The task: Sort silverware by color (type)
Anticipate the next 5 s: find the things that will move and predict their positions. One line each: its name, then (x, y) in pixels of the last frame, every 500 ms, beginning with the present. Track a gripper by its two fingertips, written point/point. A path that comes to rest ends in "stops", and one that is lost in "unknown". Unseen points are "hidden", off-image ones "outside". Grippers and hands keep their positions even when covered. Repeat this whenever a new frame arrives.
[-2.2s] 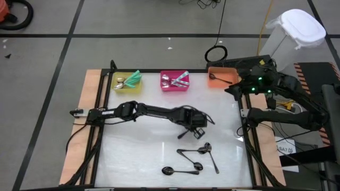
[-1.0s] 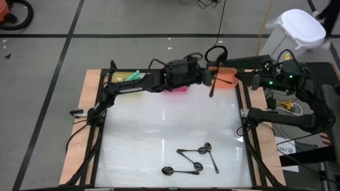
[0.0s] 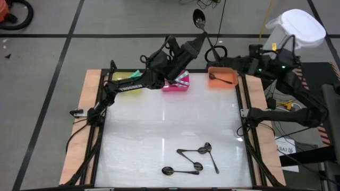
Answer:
black spoon: (207, 34) (206, 34) (206, 34) (208, 34) (213, 38) (215, 51) (217, 64) (221, 76) (222, 78) stops
robot's left gripper: (207, 33)/(207, 33) (206, 32)/(206, 32) (205, 32)/(205, 32) (207, 33)/(208, 33) (213, 51)/(215, 52) (191, 75)/(194, 77) (181, 91)/(184, 94) (177, 98)/(180, 101) (178, 100)/(180, 103) (178, 102)/(180, 106) (178, 106)/(180, 110)
robot's right gripper: (223, 58)/(221, 58) (218, 59)/(216, 59) (213, 59)/(212, 58) (213, 58)/(213, 58) (220, 58)/(220, 58) (226, 67)/(226, 67) (225, 76)/(226, 76) (228, 86)/(228, 86) (228, 86)/(228, 86) (226, 83)/(229, 83) (229, 80)/(234, 81)

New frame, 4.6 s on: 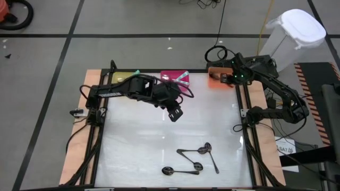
robot's right gripper: (227, 82)/(231, 83) (231, 80)/(236, 81) (236, 81)/(241, 82) (238, 80)/(242, 82) (238, 80)/(242, 82) (235, 79)/(239, 82) (236, 80)/(240, 82) (239, 79)/(242, 82) (248, 79)/(249, 80) (248, 84)/(248, 84) (243, 85)/(244, 85)

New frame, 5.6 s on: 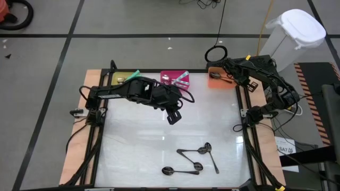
robot's left gripper: (178, 104)/(180, 108) (178, 103)/(180, 108) (178, 103)/(180, 107) (178, 99)/(180, 103) (178, 101)/(180, 105) (178, 99)/(180, 103) (179, 96)/(181, 100) (179, 99)/(181, 103) (179, 94)/(181, 97) stops
robot's right gripper: (244, 83)/(245, 84) (236, 80)/(236, 80) (239, 80)/(240, 81) (245, 84)/(245, 85) (239, 85)/(240, 86) (241, 84)/(241, 84) (245, 82)/(245, 82) (244, 85)/(245, 85) (242, 86)/(243, 87) (239, 86)/(239, 86) (236, 80)/(236, 80)

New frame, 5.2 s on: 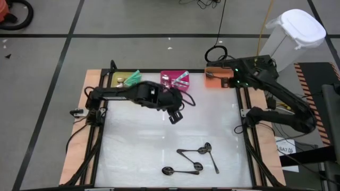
black spoon: (193, 151) (193, 151) (193, 151) (193, 151) (193, 151) (193, 151) (193, 151) (194, 145) (195, 135) (197, 126) (199, 107)
robot's left gripper: (176, 102)/(179, 106) (174, 118)/(176, 122) (177, 124)/(179, 128) (182, 133)/(185, 143) (182, 143)/(185, 152) (184, 147)/(186, 156) (189, 146)/(191, 155) (192, 148)/(193, 154) (192, 150)/(192, 150) (195, 128)/(195, 129) (198, 108)/(198, 108)
robot's right gripper: (229, 83)/(229, 83) (226, 100)/(227, 100) (219, 108)/(220, 108) (221, 121)/(221, 120) (221, 124)/(221, 123) (222, 124)/(223, 124) (222, 125)/(222, 125) (222, 125)/(222, 125) (222, 125)/(222, 125) (221, 111)/(221, 111) (215, 111)/(215, 110)

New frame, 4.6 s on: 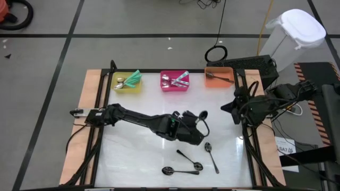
black spoon: (197, 124) (199, 103) (202, 96) (204, 94) (207, 96) (207, 96) (218, 86) (217, 78) (209, 73) (208, 70) (210, 68)
robot's left gripper: (196, 124)/(196, 124) (200, 103)/(200, 103) (203, 93)/(203, 93) (205, 92)/(205, 92) (208, 95)/(208, 95) (209, 95)/(209, 95) (197, 98)/(201, 100) (173, 103)/(177, 107) (167, 101)/(169, 106) (160, 96)/(162, 101) (161, 91)/(162, 96)
robot's right gripper: (221, 109)/(221, 109) (213, 113)/(213, 112) (210, 116)/(211, 113) (203, 117)/(205, 112) (203, 113)/(204, 110) (203, 112)/(203, 111) (216, 102)/(216, 102) (225, 92)/(225, 92) (215, 87)/(215, 87) (216, 79)/(216, 79) (218, 78)/(218, 78)

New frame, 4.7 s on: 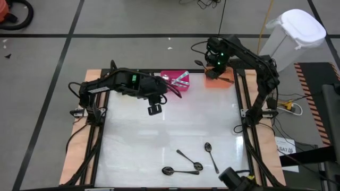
black spoon: (208, 70) (212, 66) (214, 68) (216, 69) (216, 71) (215, 73) (213, 74) (212, 76) stops
robot's left gripper: (160, 93)/(161, 98) (165, 89)/(166, 95) (166, 91)/(167, 96) (166, 92)/(167, 97) (168, 92)/(169, 97) (168, 93)/(169, 98) (168, 93)/(169, 98) (168, 93)/(169, 98) (167, 94)/(168, 99) (167, 93)/(168, 98) (167, 91)/(168, 96)
robot's right gripper: (216, 79)/(216, 79) (221, 75)/(221, 75) (232, 84)/(232, 84) (234, 86)/(234, 86) (232, 85)/(233, 85) (231, 84)/(232, 83) (228, 75)/(231, 72) (227, 71)/(231, 69) (217, 80)/(220, 78) (221, 92)/(222, 91) (222, 88)/(223, 87)

